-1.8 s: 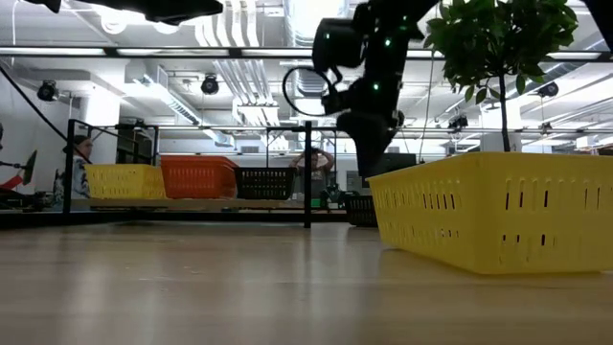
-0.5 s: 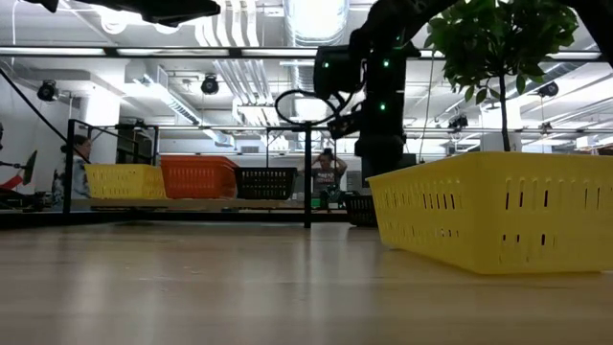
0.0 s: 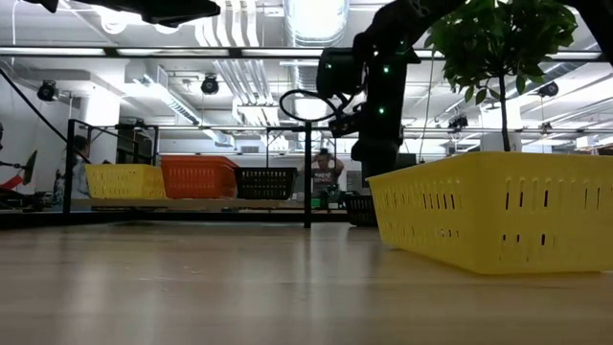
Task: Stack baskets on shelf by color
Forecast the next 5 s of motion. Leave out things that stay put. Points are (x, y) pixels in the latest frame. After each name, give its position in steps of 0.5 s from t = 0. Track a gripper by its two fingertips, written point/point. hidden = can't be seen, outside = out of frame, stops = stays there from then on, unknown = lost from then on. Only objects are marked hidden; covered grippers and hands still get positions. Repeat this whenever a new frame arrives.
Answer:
black plastic basket: (375, 211) (375, 211) (375, 209) (367, 200) (329, 155) (266, 88) (253, 119) (264, 153) (266, 166) (264, 175) (264, 179)
robot's left gripper: (212, 8)/(209, 6) (212, 8)/(209, 7) (212, 8)/(209, 7) (212, 8)/(209, 7) (212, 11)/(209, 11) outside outside outside outside outside outside
robot's right gripper: (362, 200)/(366, 191) (363, 220)/(367, 213) (367, 220)/(367, 220) (382, 212)/(382, 212) (343, 157)/(343, 157) (267, 87)/(267, 87) (248, 130)/(248, 130) (271, 164)/(271, 164) (267, 164)/(267, 164) (266, 156)/(268, 154) (283, 117)/(284, 119)

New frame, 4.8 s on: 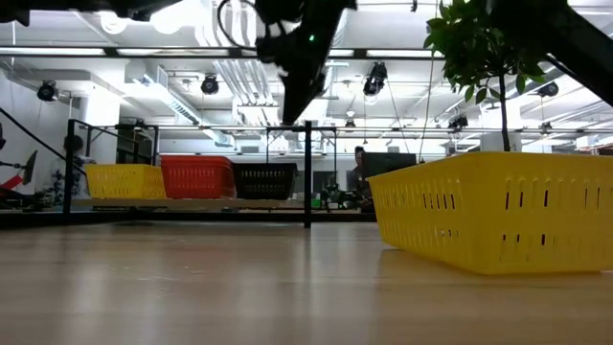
yellow plastic basket: (502, 212) (502, 212) (502, 212) (502, 212) (502, 212) (502, 212) (502, 212) (502, 212) (496, 212) (465, 212) (431, 211)
robot's left gripper: outside outside outside (242, 23)/(237, 16) (257, 30)/(252, 25) (248, 15)/(243, 10) (246, 19)/(241, 15) outside outside outside outside
robot's right gripper: (279, 131)/(281, 130) (318, 129)/(317, 132) (358, 139)/(357, 140) (399, 65)/(397, 68) (417, 82)/(413, 88) (443, 103)/(430, 125) (427, 169)/(422, 171) (395, 181)/(395, 181) (368, 194)/(368, 194) (313, 169)/(313, 169) (356, 119)/(356, 119)

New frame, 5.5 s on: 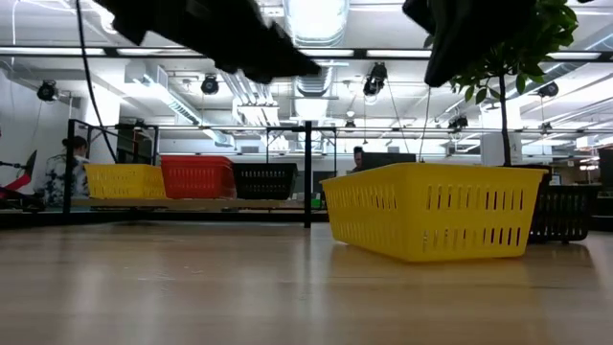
yellow plastic basket: (431, 211) (431, 211) (421, 206) (353, 208) (298, 210) (298, 210) (293, 199) (269, 144) (244, 90) (190, 72) (146, 94)
robot's left gripper: (311, 65)/(306, 62) (355, 146)/(355, 146) (339, 182)/(339, 182) (282, 150)/(282, 150) (303, 115)/(303, 115) (312, 155)/(305, 146) (318, 155)/(309, 147) (306, 180)/(305, 179) (237, 50)/(236, 50) (177, 48)/(177, 48) (136, 82)/(136, 82)
robot's right gripper: (408, 105)/(408, 105) (404, 88)/(404, 88) (415, 66)/(415, 66) (417, 68)/(417, 68) (418, 69)/(418, 69) (419, 74)/(419, 74) (420, 76)/(420, 76) (421, 78)/(421, 78) (415, 75)/(415, 75) (407, 64)/(407, 64) (404, 63)/(404, 63)

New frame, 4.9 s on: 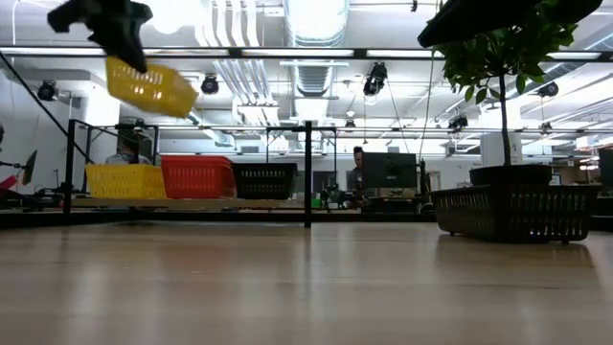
yellow plastic basket: (150, 87) (129, 122) (144, 125) (139, 137) (136, 148) (132, 160) (132, 174) (132, 177) (131, 177) (130, 177) (126, 176)
robot's left gripper: (143, 71)/(143, 71) (122, 109)/(122, 109) (134, 108)/(134, 108) (136, 126)/(136, 126) (138, 142)/(138, 142) (140, 141)/(136, 143) (148, 129)/(143, 132) (160, 152)/(159, 153) (154, 161)/(153, 161) (151, 157)/(151, 158) (140, 158)/(139, 158)

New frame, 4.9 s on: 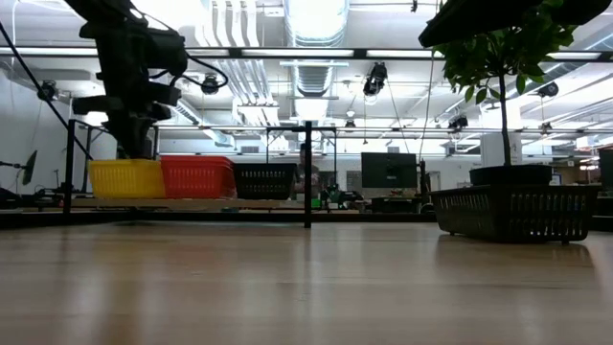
robot's left gripper: (139, 159)/(139, 160) (149, 143)/(149, 143) (147, 161)/(147, 161) (152, 150)/(151, 150) (204, 61)/(204, 61) (206, 16)/(206, 16) (207, 18)/(207, 18) (210, 22)/(210, 22) stops
robot's right gripper: (405, 62)/(405, 62) (405, 62)/(405, 62) (405, 62)/(405, 62) (405, 62)/(405, 62) (402, 60)/(402, 60) (393, 76)/(390, 80) (413, 109)/(409, 113) (476, 140)/(468, 142) (521, 178)/(508, 180) (522, 205)/(510, 205) (518, 209)/(508, 209)

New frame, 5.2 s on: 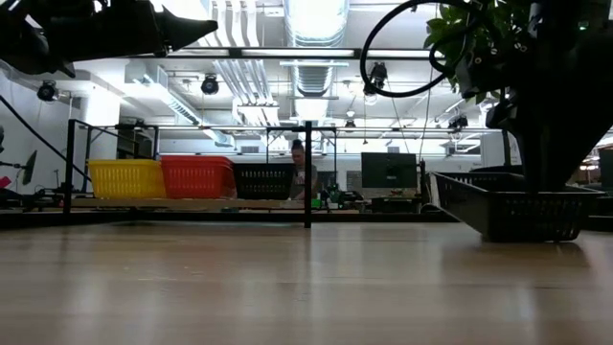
black plastic basket: (513, 206) (508, 211) (508, 212) (471, 171) (408, 101) (346, 32) (301, 20) (263, 45) (262, 61) (261, 76) (255, 76)
robot's left gripper: (210, 22)/(210, 22) (210, 23)/(210, 23) (210, 23)/(210, 23) outside outside outside outside outside (201, 7)/(201, 7) (198, 58)/(198, 58) (182, 75)/(182, 75)
robot's right gripper: (519, 209)/(508, 208) (491, 205)/(483, 201) (503, 219)/(493, 212) (476, 205)/(476, 205) (392, 89)/(392, 89) (335, 24)/(335, 24) (293, 9)/(293, 9) (257, 45)/(257, 45) (261, 72)/(261, 72) (257, 80)/(257, 80) (249, 73)/(249, 73)

